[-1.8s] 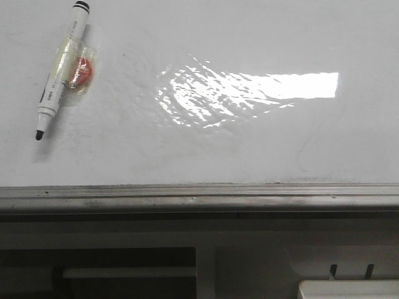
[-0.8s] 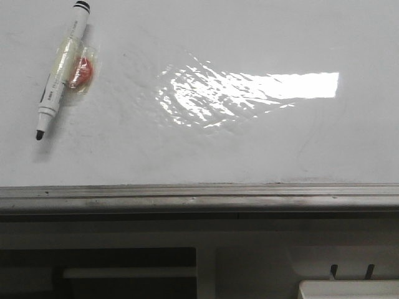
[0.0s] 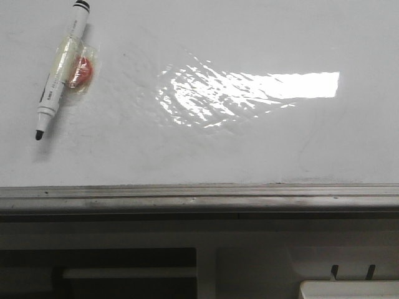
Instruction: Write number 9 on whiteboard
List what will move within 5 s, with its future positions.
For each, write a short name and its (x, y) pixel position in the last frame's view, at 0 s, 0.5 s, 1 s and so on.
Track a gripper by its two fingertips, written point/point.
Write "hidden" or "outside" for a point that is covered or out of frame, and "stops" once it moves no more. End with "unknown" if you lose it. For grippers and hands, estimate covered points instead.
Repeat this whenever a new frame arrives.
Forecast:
white marker with taped red magnet: (64, 70) (64, 70) (64, 70) (64, 70) (64, 70) (80, 71) (106, 72) (140, 71) (136, 67) (147, 59) (158, 53)
left gripper: outside outside outside outside (71, 92)/(62, 87) (82, 102)/(72, 96) (99, 113)/(89, 100) (123, 125)/(111, 97) (124, 122)/(110, 93) (103, 92)/(89, 60) (82, 64)/(68, 30)
right gripper: outside outside outside outside outside outside outside (166, 35)/(231, 47) (147, 31)/(195, 39) (150, 26)/(189, 31) (160, 21)/(196, 26)

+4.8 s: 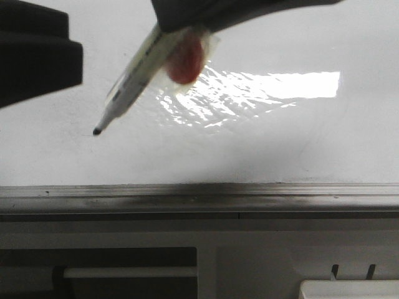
white marker with taped red magnet: (158, 53) hidden (218, 0) (192, 13) (214, 13) (186, 65) (124, 61) (120, 62) (113, 62) (88, 77) (63, 91)
left gripper: (82, 64)/(68, 30) outside outside outside outside (26, 28)/(18, 22) (101, 139)/(88, 112) (101, 134)/(85, 112) (98, 134)/(82, 114) (84, 137)/(70, 124) (69, 140)/(58, 134)
right gripper: (160, 21)/(196, 26) outside outside (184, 0)/(212, 0) outside (180, 38)/(217, 40) (120, 21)/(165, 26) (116, 22)/(163, 27) (110, 18)/(164, 29) (96, 20)/(166, 43) (83, 21)/(168, 57)

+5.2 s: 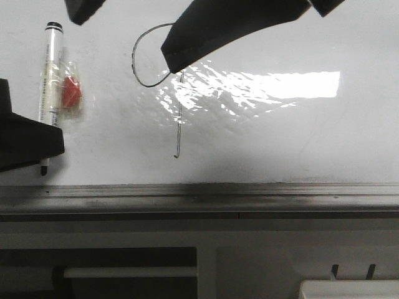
white marker with taped red magnet: (53, 97) (55, 116) (58, 135) (58, 139) stops
left gripper: (64, 141)/(53, 138) (70, 120)/(59, 123) (77, 99)/(64, 108) outside outside outside outside outside outside outside outside

